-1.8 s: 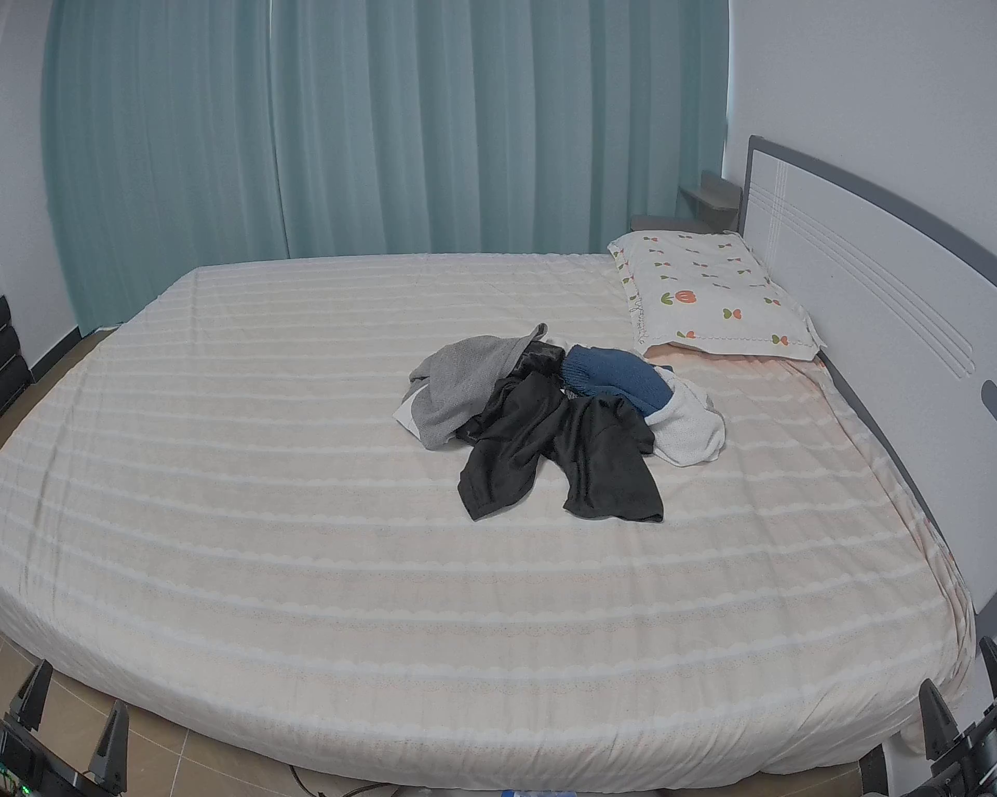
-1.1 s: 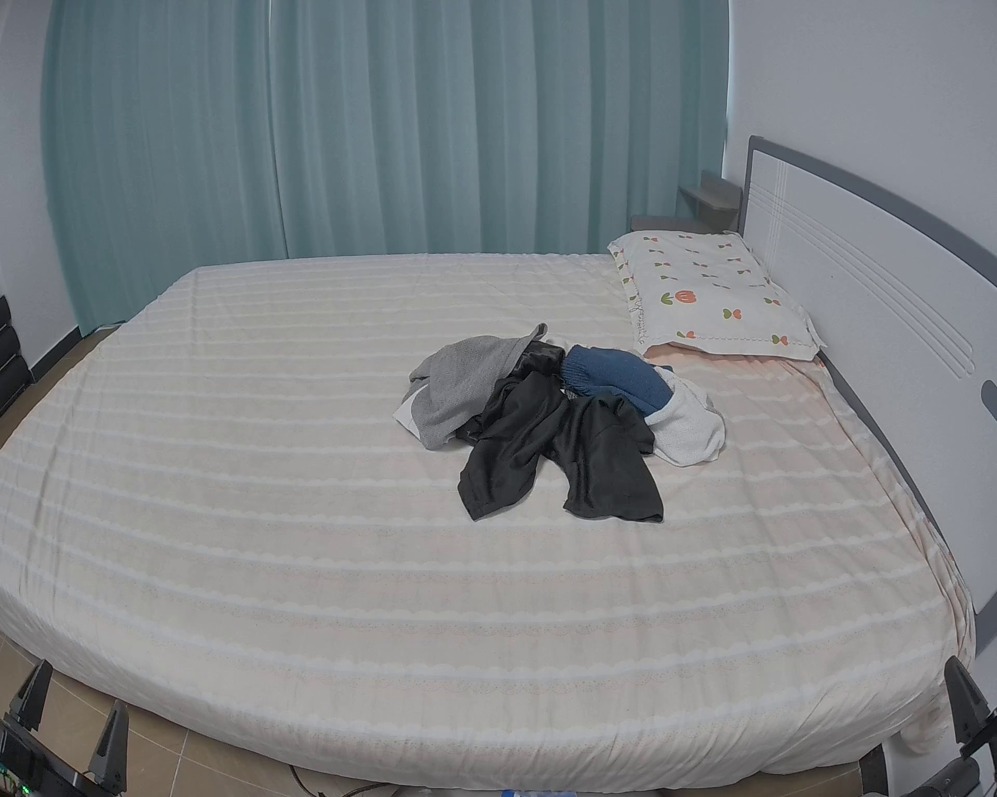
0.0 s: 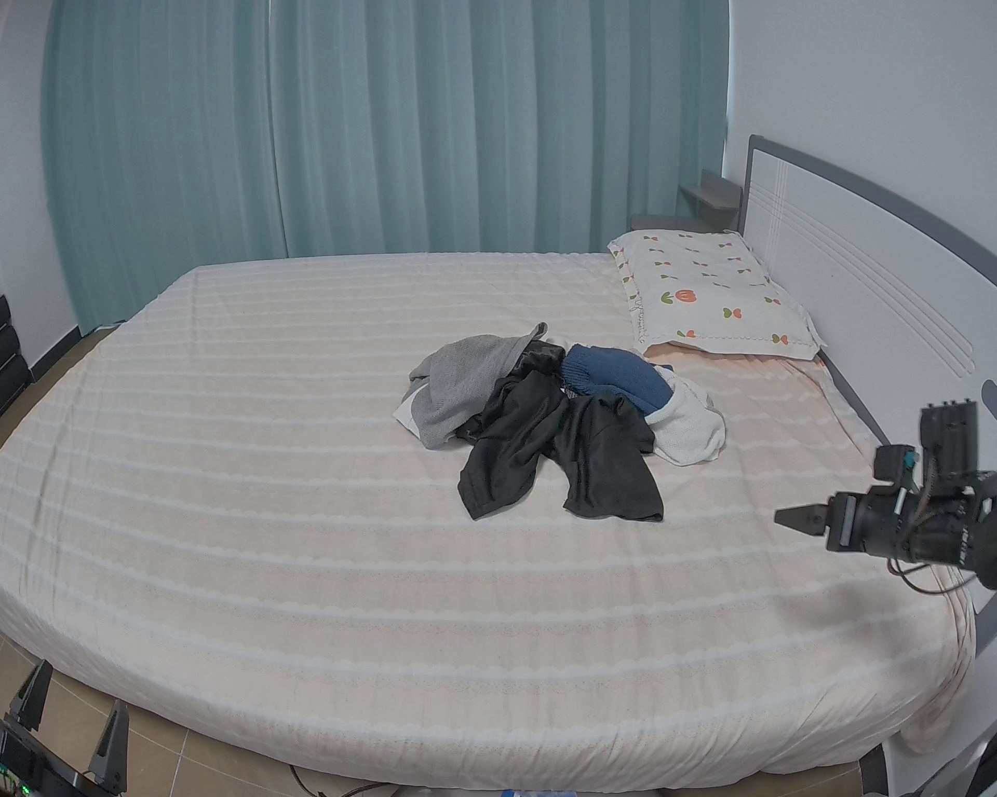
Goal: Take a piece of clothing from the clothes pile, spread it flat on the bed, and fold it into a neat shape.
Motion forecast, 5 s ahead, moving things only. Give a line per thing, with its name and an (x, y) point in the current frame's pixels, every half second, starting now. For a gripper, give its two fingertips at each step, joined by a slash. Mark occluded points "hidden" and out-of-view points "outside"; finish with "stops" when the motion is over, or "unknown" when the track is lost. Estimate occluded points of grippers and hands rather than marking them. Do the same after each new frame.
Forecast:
black t-shirt: (558, 441) (558, 441) (558, 441) (558, 441) (559, 442) (572, 458) (606, 475) (617, 469) (626, 463) (628, 458) (629, 454)
robot's left gripper: (50, 664)/(121, 704) (50, 664)/(121, 704) (50, 664)/(121, 704) (50, 664)/(121, 704) (50, 664)/(121, 704) (51, 664)/(122, 704) (29, 643)/(91, 680) (50, 540)/(106, 571) (221, 532)/(297, 551) (378, 531)/(454, 538) (454, 523)/(524, 528)
robot's right gripper: (770, 500)/(828, 507) (663, 451)/(719, 466) (614, 475)/(669, 488) (611, 486)/(642, 493) (618, 492)/(621, 493) (648, 499)/(651, 501) (713, 387)/(715, 390) (731, 340)/(732, 344) (729, 318)/(731, 323) (727, 298)/(728, 302) (725, 292)/(726, 297)

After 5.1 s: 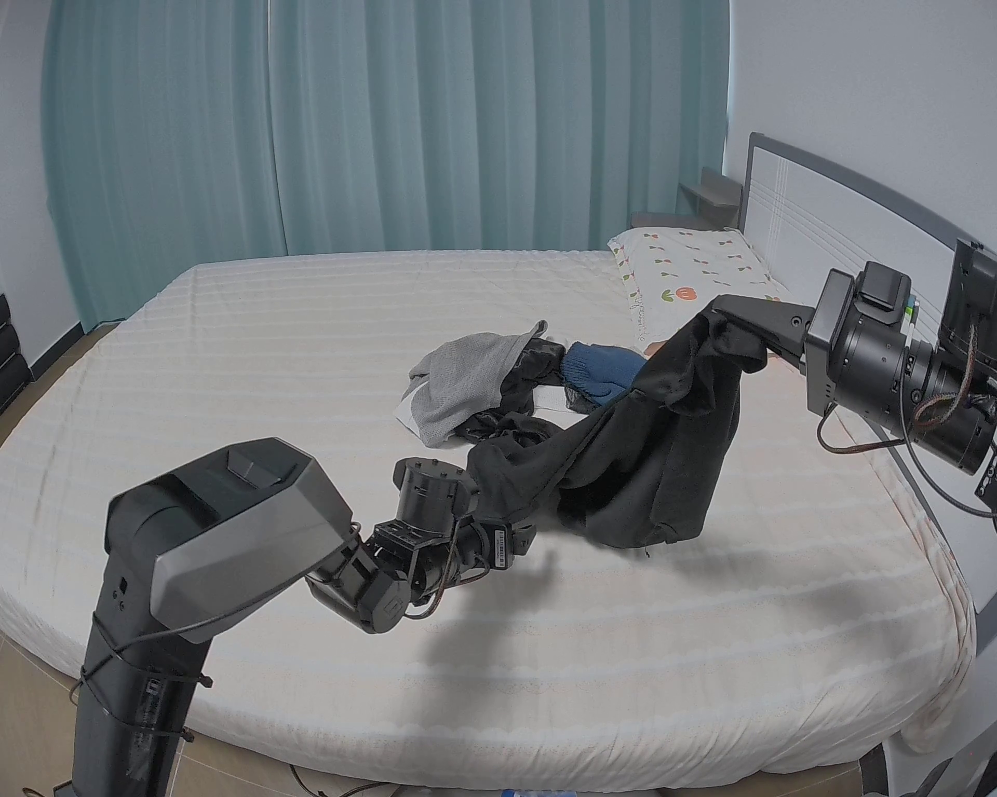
black t-shirt: (629, 453) (631, 456) (630, 472) (623, 442) (589, 483) (567, 506) (550, 519) (556, 518) (569, 514) (586, 520) (592, 526)
robot's left gripper: (462, 522)/(531, 528) (480, 514)/(522, 514) (475, 503)/(479, 502) (419, 386)/(423, 384) (390, 426)/(394, 423) (423, 510)/(427, 506) (421, 537)/(424, 534) (417, 518)/(420, 515) (396, 505)/(399, 502) (384, 499)/(387, 495) (381, 500)/(384, 496)
robot's right gripper: (725, 292)/(727, 296) (730, 298)/(732, 302) (729, 324)/(731, 328) (749, 240)/(751, 244) (719, 336)/(721, 339) (658, 445)/(660, 447) (660, 463)/(663, 465) (661, 462)/(664, 465) (672, 446)/(675, 448) (686, 437)/(688, 440) (682, 445)/(685, 448)

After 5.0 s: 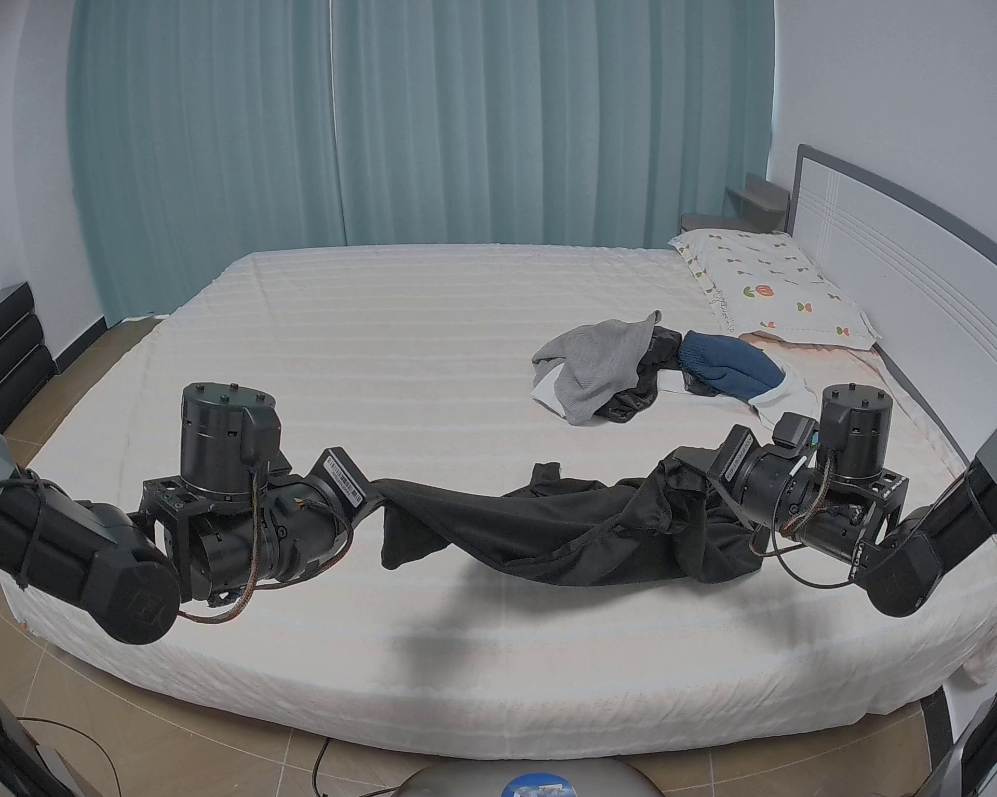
black t-shirt: (592, 526) (604, 532) (608, 537) (611, 542) (617, 551) (611, 553) (593, 541) (592, 464) (593, 414) (579, 457) (574, 501)
robot's left gripper: (381, 500)/(384, 496) (376, 498)/(379, 494) (366, 498)/(369, 494) (357, 503)/(360, 499) (355, 510)/(358, 506) (350, 526)/(353, 522) (331, 532)/(334, 528) (251, 385)/(253, 378) (282, 261)/(285, 255) (333, 298)/(336, 293) (370, 347)/(373, 344)
robot's right gripper: (682, 445)/(685, 448) (683, 439)/(685, 442) (681, 436)/(683, 439) (693, 438)/(695, 441) (709, 445)/(711, 448) (725, 459)/(727, 462) (784, 444)/(785, 447) (964, 195)/(963, 202) (866, 88)/(867, 93) (784, 155)/(785, 159) (731, 202)/(732, 205)

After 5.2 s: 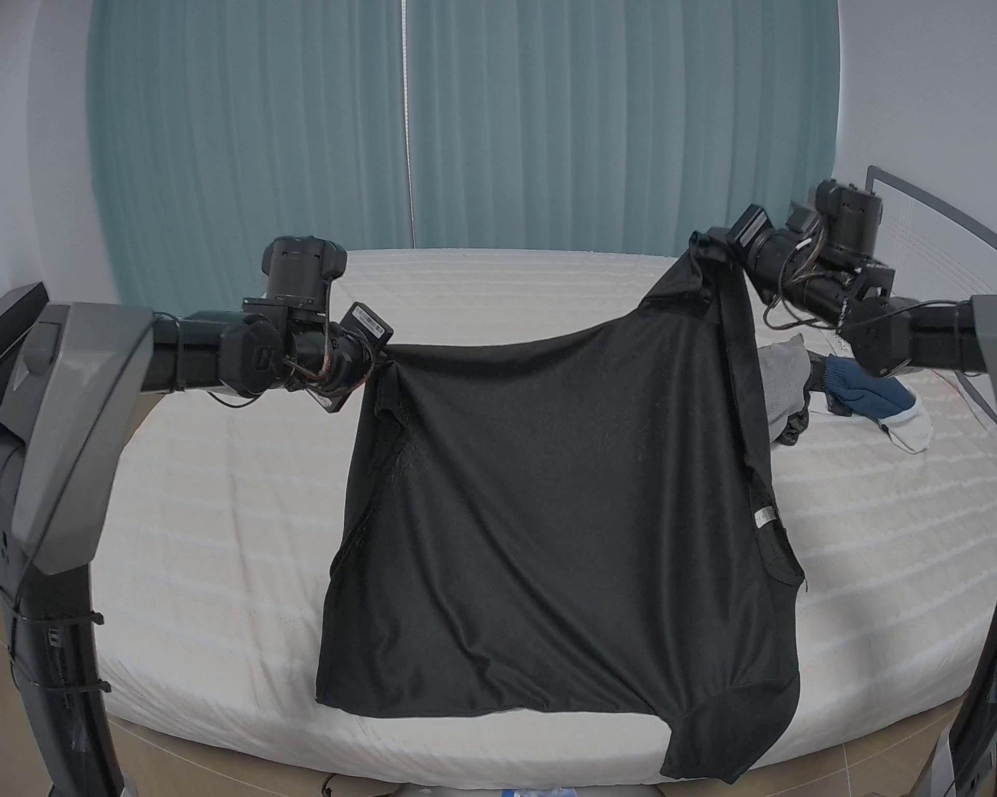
black t-shirt: (576, 526) (569, 571) (567, 586) (567, 588) (567, 588) (567, 588) (567, 588) (567, 588) (562, 586) stops
robot's left gripper: (382, 371)/(384, 368) (400, 427)/(403, 424) (381, 481)/(421, 433) (344, 480)/(378, 426) (357, 481)/(392, 427) (405, 484)/(445, 430) (443, 490)/(483, 437) (433, 484)/(469, 433) (361, 461)/(389, 410) (319, 453)/(343, 401) (346, 472)/(376, 424)
robot's right gripper: (707, 243)/(709, 247) (680, 343)/(682, 345) (658, 382)/(699, 417) (701, 374)/(740, 412) (706, 414)/(740, 460) (706, 426)/(733, 482) (706, 434)/(726, 492) (704, 445)/(725, 501) stops

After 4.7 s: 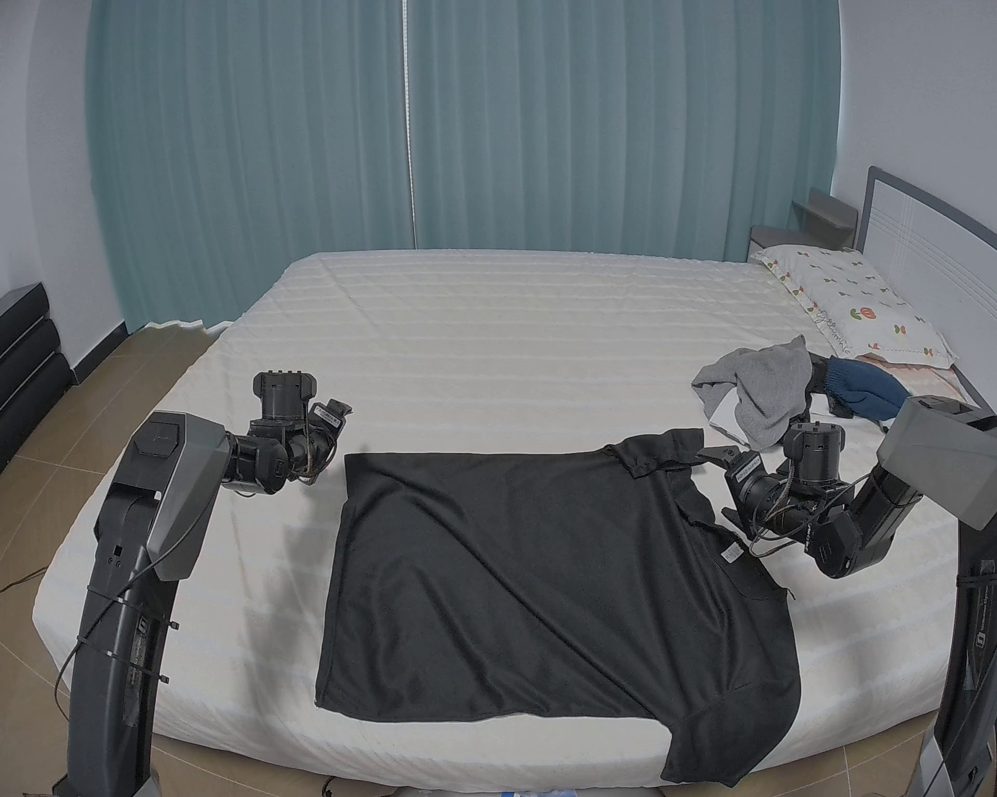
robot's left gripper: (325, 464)/(352, 414) (352, 474)/(384, 428) (342, 475)/(371, 434) (356, 442)/(357, 439) (344, 418)/(346, 415) (322, 445)/(353, 399) (325, 458)/(359, 412) (307, 458)/(345, 412) (302, 496)/(338, 446) (295, 530)/(329, 475) (291, 559)/(323, 502)
robot's right gripper: (704, 449)/(726, 504) (700, 450)/(722, 505) (699, 451)/(721, 505) (701, 446)/(722, 501) (703, 438)/(723, 492) (691, 447)/(713, 500) (676, 462)/(700, 514) (670, 467)/(695, 519) (653, 474)/(684, 522) (697, 431)/(726, 477) (736, 430)/(763, 474)

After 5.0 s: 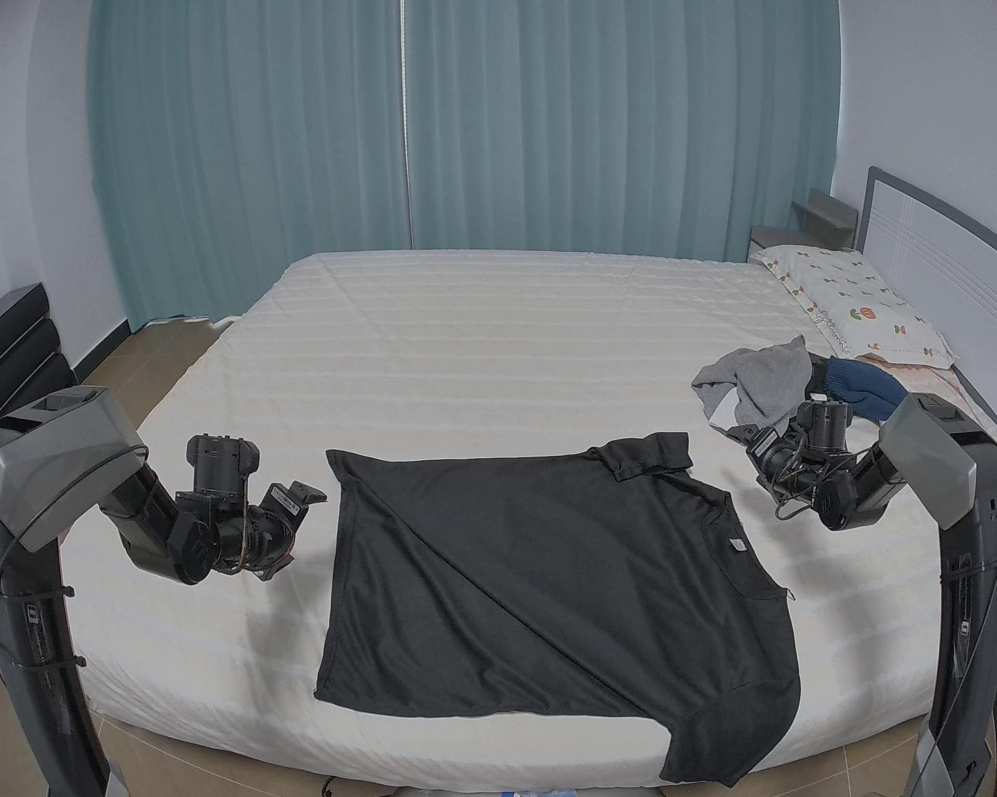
black t-shirt: (558, 584) (558, 584) (554, 579) (546, 569) (536, 561) (526, 565) (524, 566) (518, 569) (514, 572) stops
robot's left gripper: (291, 559)/(323, 502) (299, 595)/(335, 538) (293, 639)/(329, 580) (311, 652)/(345, 589) (303, 671)/(346, 616) (293, 660)/(335, 609) (294, 656)/(296, 654) (264, 666)/(266, 663) (255, 667)/(257, 665) (246, 675)/(249, 673) (241, 682)/(244, 680)
robot's right gripper: (736, 430)/(763, 474) (744, 461)/(771, 507) (764, 486)/(790, 535) (758, 499)/(785, 548) (755, 514)/(782, 562) (752, 524)/(780, 571) (752, 551)/(786, 590) (731, 632)/(773, 651) (725, 637)/(758, 650) (756, 656)/(758, 657) (765, 662)/(768, 662)

